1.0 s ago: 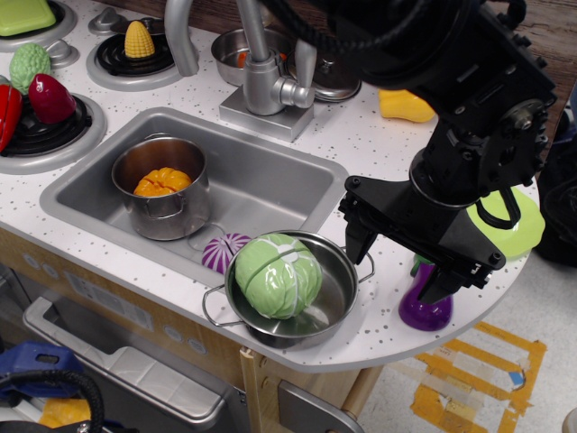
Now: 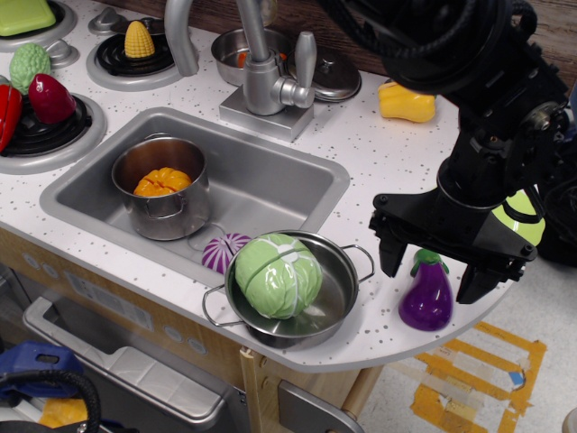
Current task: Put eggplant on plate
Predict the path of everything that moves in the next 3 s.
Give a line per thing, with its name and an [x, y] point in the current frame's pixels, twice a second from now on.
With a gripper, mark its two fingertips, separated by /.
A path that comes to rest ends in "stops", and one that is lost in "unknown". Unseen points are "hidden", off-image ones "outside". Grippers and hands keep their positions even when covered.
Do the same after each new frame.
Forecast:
purple toy eggplant: [426, 295] [426, 295] [426, 295] [437, 291] [447, 267] [474, 209] [476, 215]
black robot gripper: [391, 276]/[463, 302] [391, 288]/[462, 309] [389, 306]/[459, 327] [405, 303]/[468, 319] [417, 279]/[478, 294] [443, 221]/[505, 237] [448, 226]/[504, 243]

